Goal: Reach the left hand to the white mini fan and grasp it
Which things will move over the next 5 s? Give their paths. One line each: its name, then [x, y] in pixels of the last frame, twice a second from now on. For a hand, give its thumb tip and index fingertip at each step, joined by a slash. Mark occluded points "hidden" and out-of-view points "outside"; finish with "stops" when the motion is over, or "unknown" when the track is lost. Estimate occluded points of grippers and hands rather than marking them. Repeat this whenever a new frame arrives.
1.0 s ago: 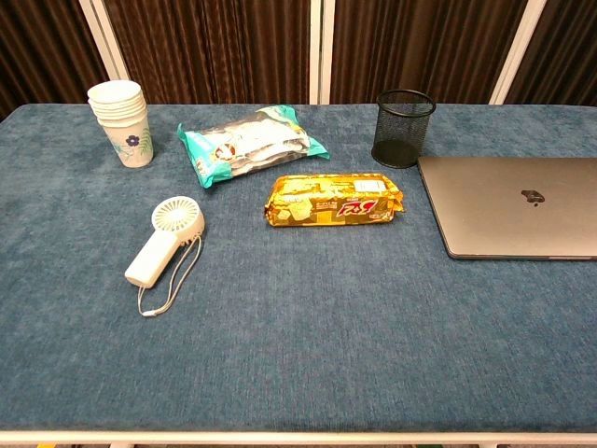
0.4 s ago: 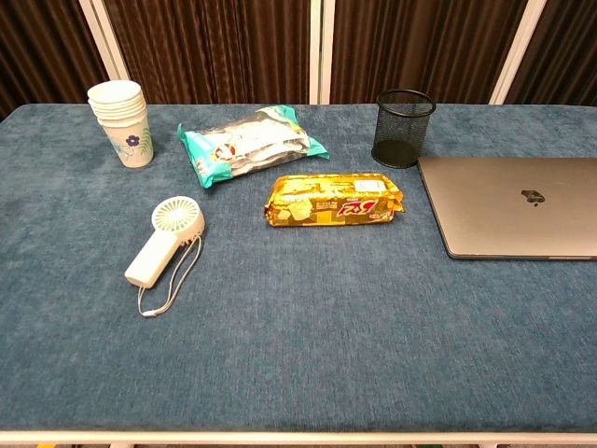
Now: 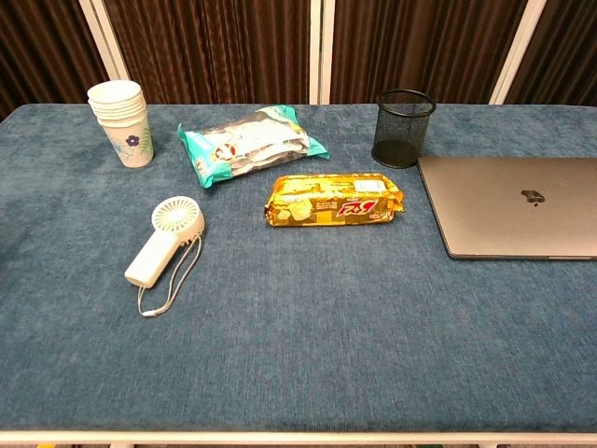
five-fingered robot hand: outside [0, 241]/[32, 192] [30, 264]/[95, 216] [70, 273]/[130, 228] [98, 271]/[154, 230] [103, 269]/[156, 230] [104, 269]/[156, 231] [108, 273]/[160, 234] [110, 276]/[162, 238] [108, 271]/[157, 239] [58, 181]/[105, 139]

